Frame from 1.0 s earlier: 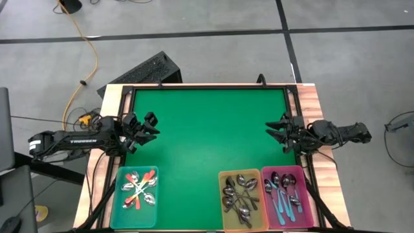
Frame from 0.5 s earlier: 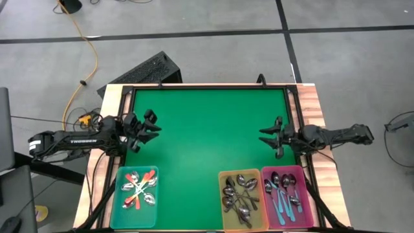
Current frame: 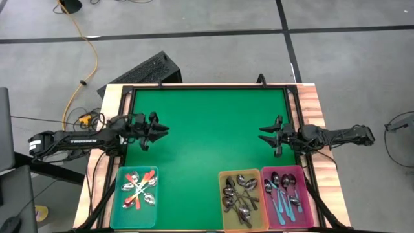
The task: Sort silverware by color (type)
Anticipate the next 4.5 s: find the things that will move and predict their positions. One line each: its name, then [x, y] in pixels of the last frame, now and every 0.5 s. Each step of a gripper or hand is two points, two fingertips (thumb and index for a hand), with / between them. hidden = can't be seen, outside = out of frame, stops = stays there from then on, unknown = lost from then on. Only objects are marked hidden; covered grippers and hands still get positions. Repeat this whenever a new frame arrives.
human hand: outside outside [171, 229]/[176, 213] [167, 227]/[173, 214] [158, 231]/[161, 222] [94, 229]/[100, 221] [17, 225]/[27, 217] [1, 228]/[8, 218] stops
robot's left gripper: [169, 129]/[168, 132] [168, 143]/[168, 146] [164, 127]/[164, 130] [158, 115]/[159, 118] stops

